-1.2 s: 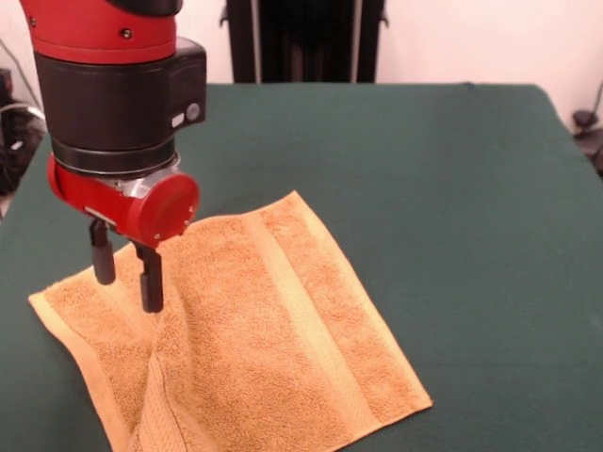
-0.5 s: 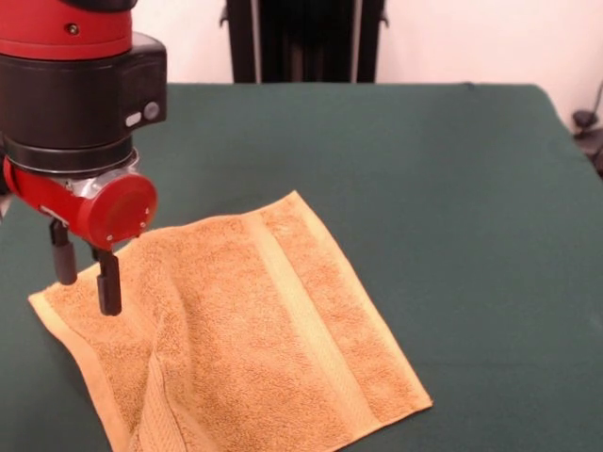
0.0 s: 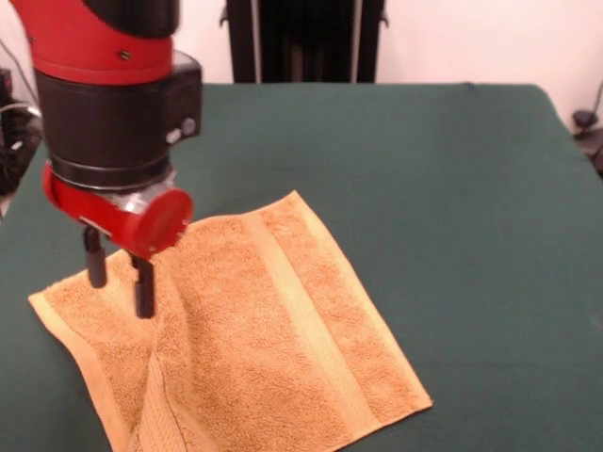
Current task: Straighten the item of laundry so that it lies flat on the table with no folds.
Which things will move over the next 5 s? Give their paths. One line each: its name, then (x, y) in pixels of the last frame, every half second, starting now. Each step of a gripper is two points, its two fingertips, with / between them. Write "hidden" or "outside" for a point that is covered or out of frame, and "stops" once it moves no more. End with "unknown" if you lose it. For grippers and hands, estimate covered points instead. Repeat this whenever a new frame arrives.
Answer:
orange towel: (231, 347) (231, 347) (231, 348) (231, 349) (231, 349) (233, 347) (236, 344) (239, 340) stops
gripper: (137, 310)/(105, 287) (226, 327)/(191, 306) (286, 342)/(251, 323) (282, 353)/(249, 334) (284, 353)/(253, 331) (294, 346)/(264, 325) (311, 336)/(281, 315) (326, 322)/(296, 302) (347, 305)/(317, 286) (372, 288)/(341, 271) (332, 290)/(300, 272)

